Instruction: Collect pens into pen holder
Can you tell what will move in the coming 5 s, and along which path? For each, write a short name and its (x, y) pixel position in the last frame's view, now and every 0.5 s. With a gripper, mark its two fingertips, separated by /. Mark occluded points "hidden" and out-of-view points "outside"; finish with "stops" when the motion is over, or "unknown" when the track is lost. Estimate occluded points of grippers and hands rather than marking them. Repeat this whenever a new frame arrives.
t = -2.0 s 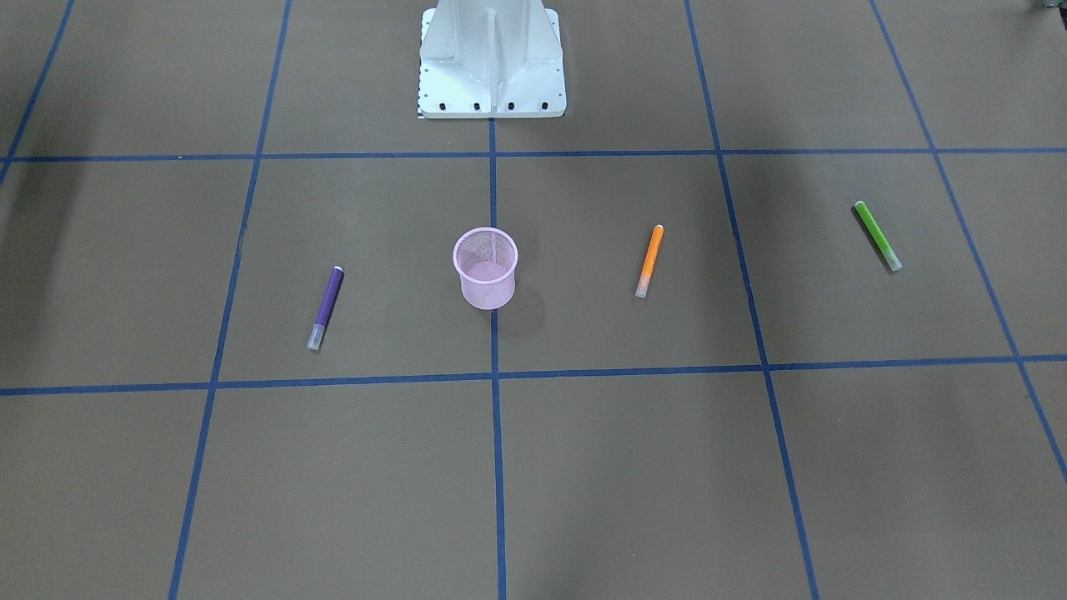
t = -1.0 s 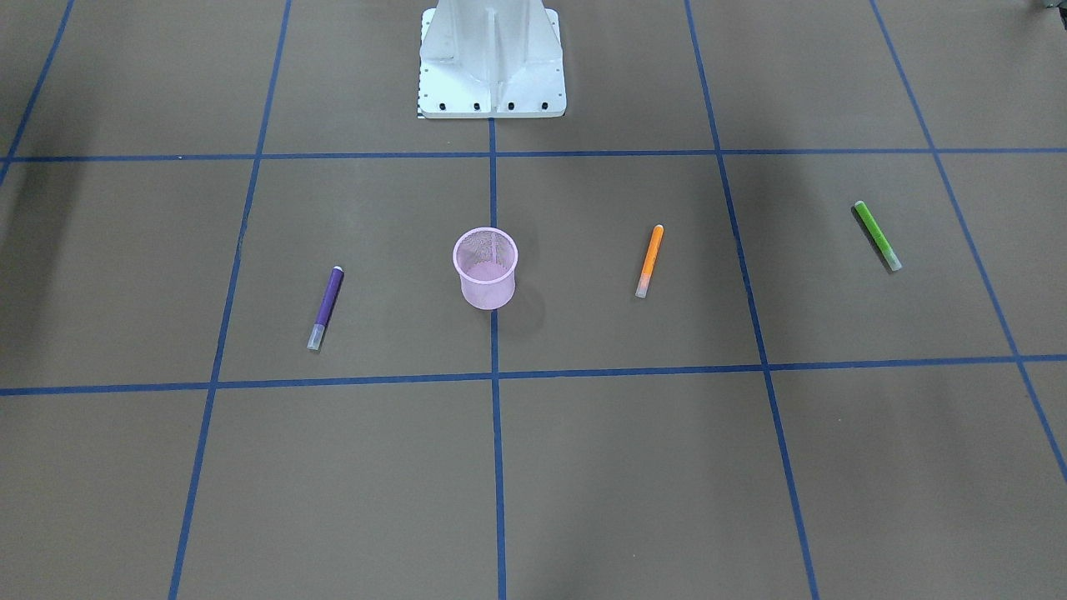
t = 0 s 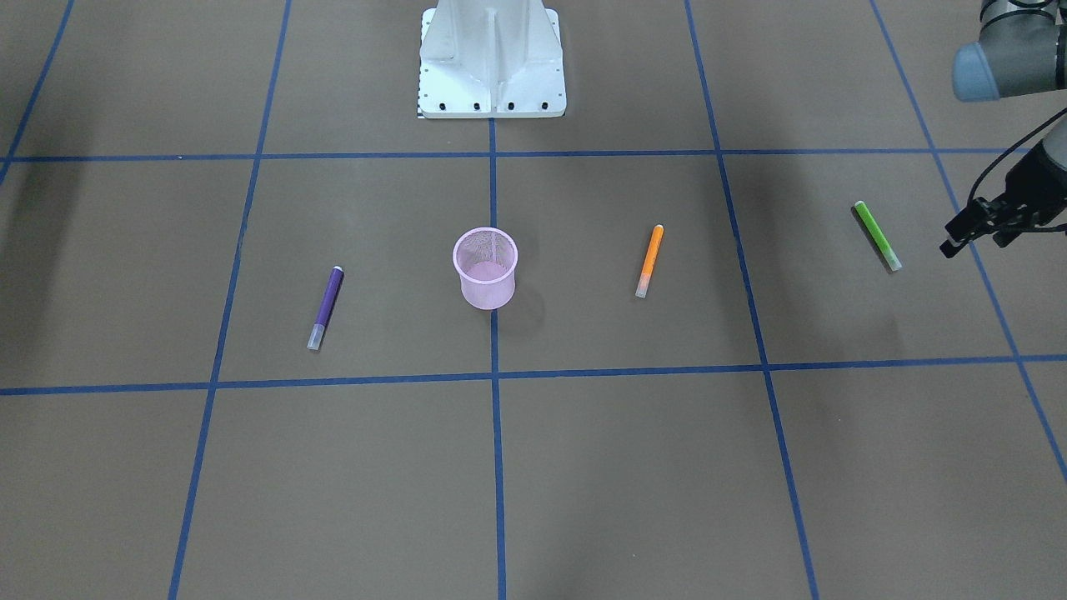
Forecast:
robot's left gripper: (996, 245)/(947, 254) (928, 242)/(881, 254) (908, 241)/(862, 252) (900, 243)/(863, 252) (896, 245)/(868, 252) (893, 246)/(872, 251) stops

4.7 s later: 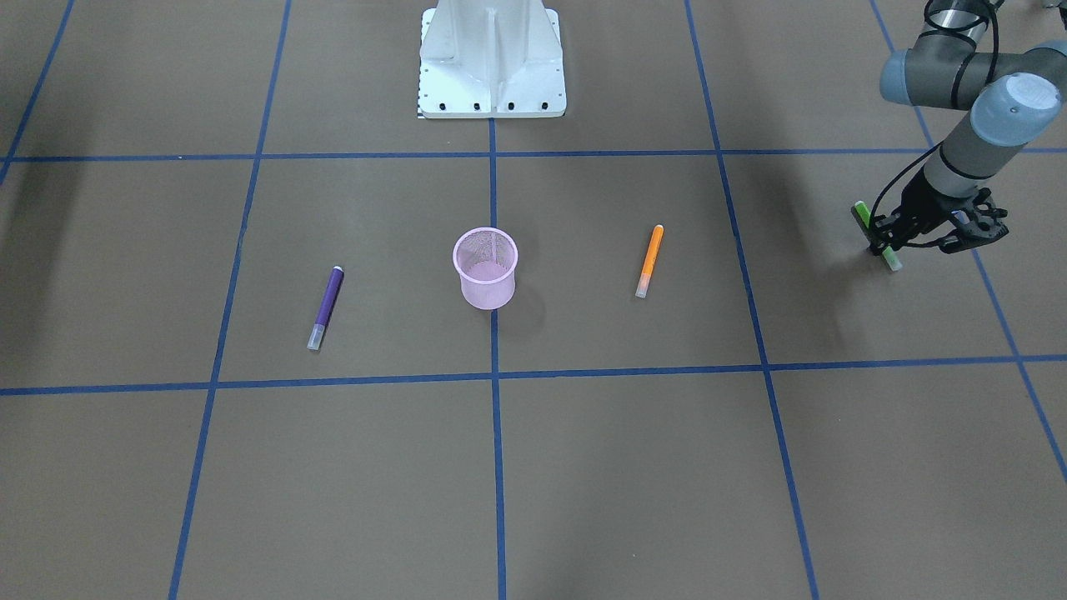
green pen: (877, 237) (877, 237) (887, 245) (903, 260) (894, 289) (884, 305) (876, 317) (866, 318) (855, 318) stops
robot's left gripper: (890, 247)/(872, 251) (885, 248)/(876, 251) (883, 250)/(874, 252) (914, 272)/(903, 273) (904, 309)/(892, 309) (897, 322)/(884, 322) (890, 333)/(876, 333) (873, 333)/(860, 333) (869, 336)/(855, 336) stops

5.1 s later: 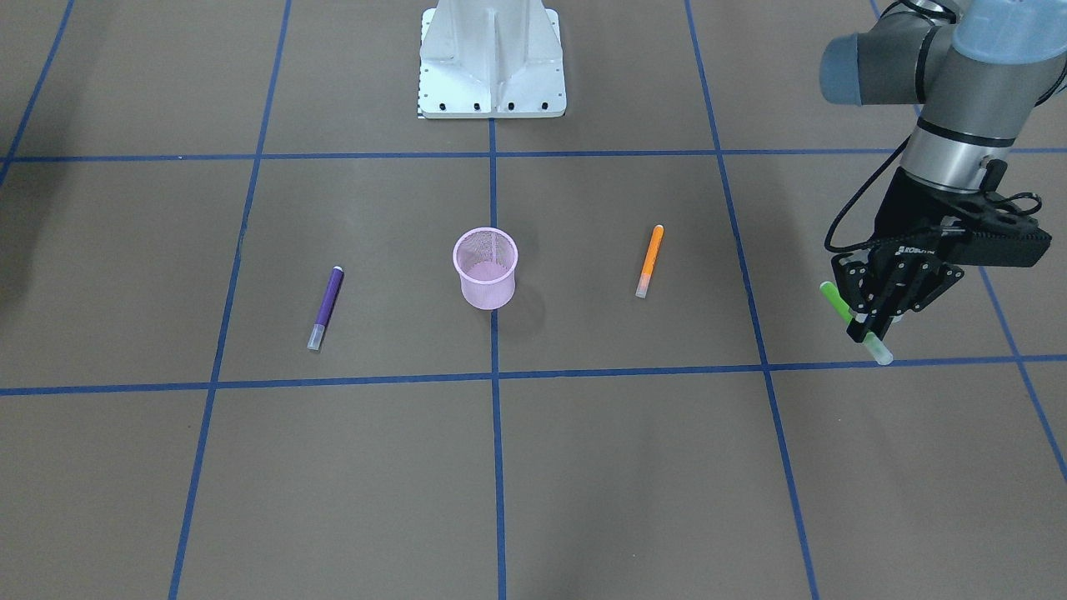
green pen: (855, 323) (807, 325) (733, 312) (641, 290) (548, 268) (495, 264) (490, 273) stops
yellow pen: hidden hidden hidden hidden hidden hidden hidden (0, 293) (74, 287) (191, 277) (277, 264)
robot's left gripper: (868, 340)/(855, 340) (851, 343)/(837, 342) (702, 320)/(687, 316) (566, 259)/(553, 253) (515, 262)/(503, 256) (506, 272)/(495, 266) (497, 266)/(476, 255) (509, 258)/(453, 222) (599, 285)/(541, 263) (671, 290)/(613, 273) (687, 298)/(631, 284)
robot's right gripper: outside outside outside outside outside outside outside outside (1, 318)/outside (178, 286)/(164, 296) (316, 261)/(304, 271)

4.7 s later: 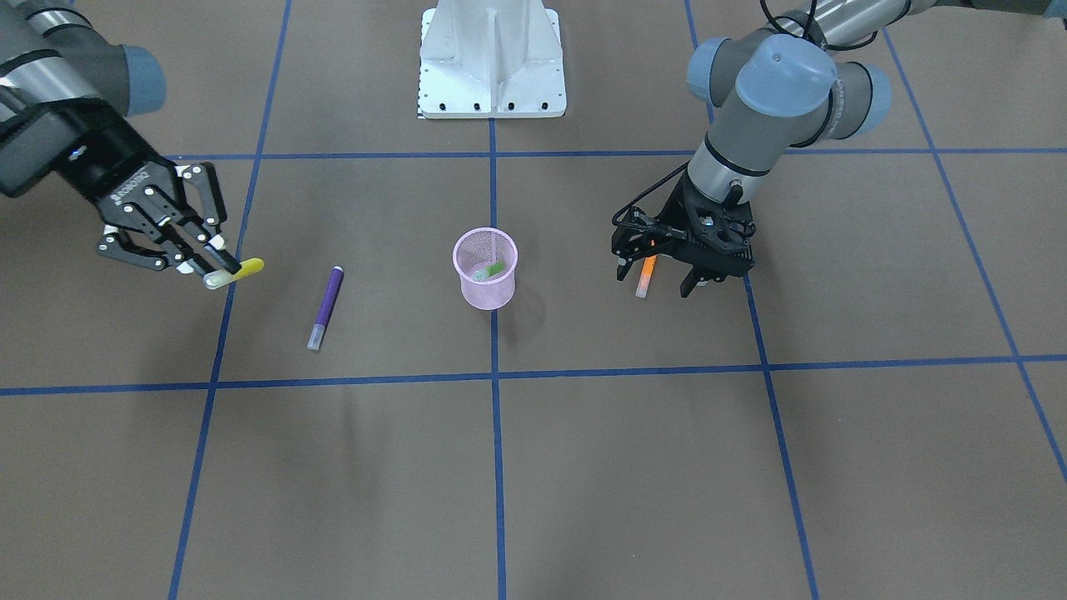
orange pen: (650, 262) (650, 262) (650, 262) (650, 262) (650, 262) (650, 262) (650, 262) (655, 257) (661, 251) (666, 245) (670, 244)
yellow pen: (233, 273) (302, 259) (370, 244) (397, 240) (403, 240) (406, 240) (408, 240) (426, 241) (450, 242) (473, 243) (481, 249)
robot's left gripper: (679, 294)/(621, 278) (686, 296)/(632, 283) (674, 287)/(624, 276) (665, 284)/(621, 273) (662, 283)/(624, 275) (658, 281)/(627, 274) (653, 279)/(627, 273) (647, 275)/(637, 273) (660, 267)/(650, 265) (670, 264)/(659, 261) (674, 265)/(663, 262)
robot's right gripper: (240, 276)/(227, 286) (343, 253)/(332, 264) (390, 239)/(379, 250) (410, 237)/(399, 248) (415, 237)/(405, 248) (417, 237)/(406, 248) (418, 238)/(407, 249) (420, 237)/(409, 248) (446, 237)/(435, 247) (483, 240)/(472, 249) (492, 243)/(482, 252)

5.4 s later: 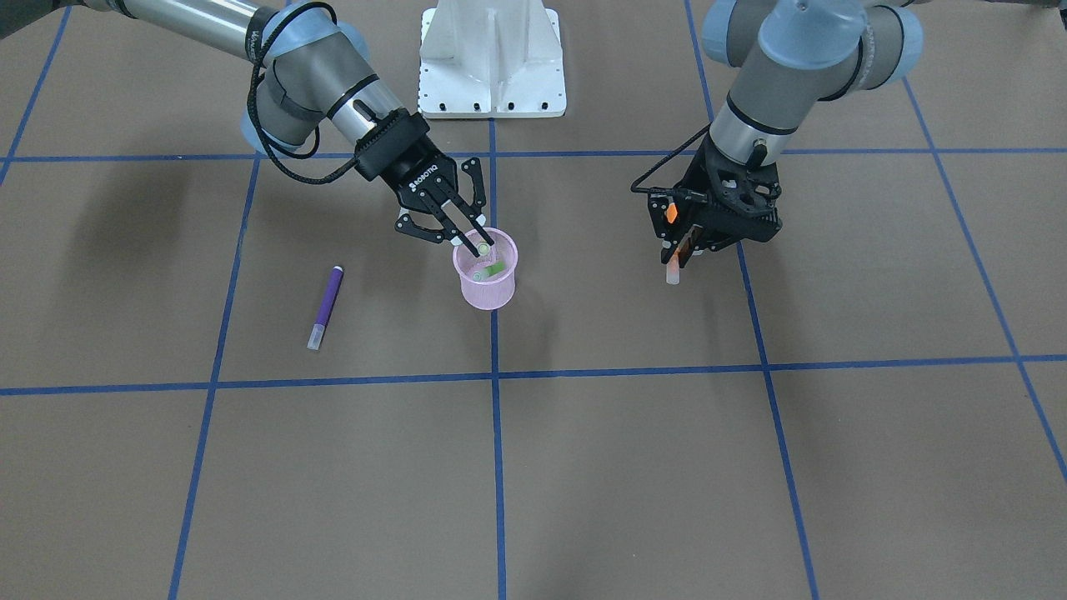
orange pen: (672, 243) (673, 235) (666, 227) (633, 224) (562, 220) (521, 220) (517, 224) (512, 228) (512, 230) (504, 235) (495, 240)
robot's left gripper: (676, 264)/(665, 261) (682, 254)/(670, 250) (680, 246)/(667, 240) (639, 236)/(625, 229) (544, 226)/(532, 217) (525, 234)/(514, 225) (519, 237)/(508, 229) (518, 240)/(508, 232) (519, 242)/(508, 234) (519, 242)/(508, 234) (500, 255)/(489, 247)
robot's right gripper: (494, 246)/(483, 255) (503, 228)/(458, 262) (439, 244)/(374, 268) (359, 266)/(291, 272) (337, 299)/(272, 298) (340, 332)/(278, 331) (342, 333)/(284, 330) (348, 323)/(300, 321) (340, 323)/(310, 321) (327, 323)/(316, 323) (322, 326)/(311, 326)

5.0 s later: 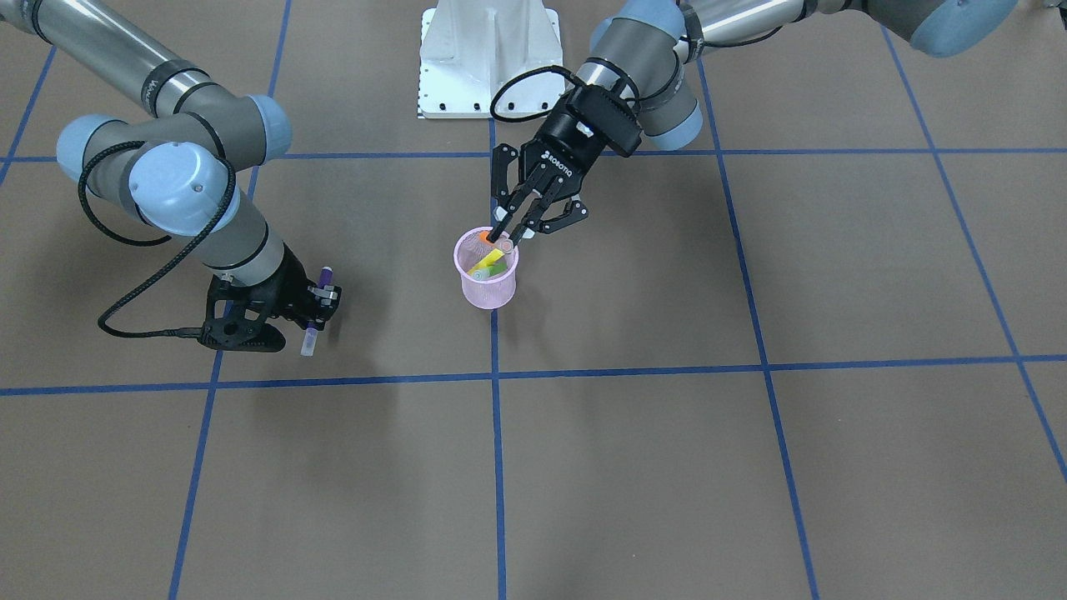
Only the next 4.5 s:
orange pen: (495, 240) (493, 246) (491, 252) (489, 258) (479, 267) stops
purple pen: (317, 312) (317, 309) (318, 306) (318, 304) (325, 301) (366, 293) (418, 283) (439, 272) (461, 260) (482, 249)
robot's left gripper: (502, 253)/(491, 246) (498, 270)/(487, 263) (496, 271)/(486, 264) (494, 270)/(483, 264) (501, 269)/(466, 245) (524, 271)/(466, 232) (655, 322)/(594, 297) (785, 344)/(720, 325) (805, 350)/(739, 333) (806, 352)/(741, 336)
robot's right gripper: (322, 326)/(311, 325) (324, 323)/(312, 323) (325, 320)/(313, 321) (326, 317)/(314, 317) (332, 313)/(319, 315) (363, 313)/(350, 318) (431, 286)/(419, 292) (488, 245)/(476, 252) stops

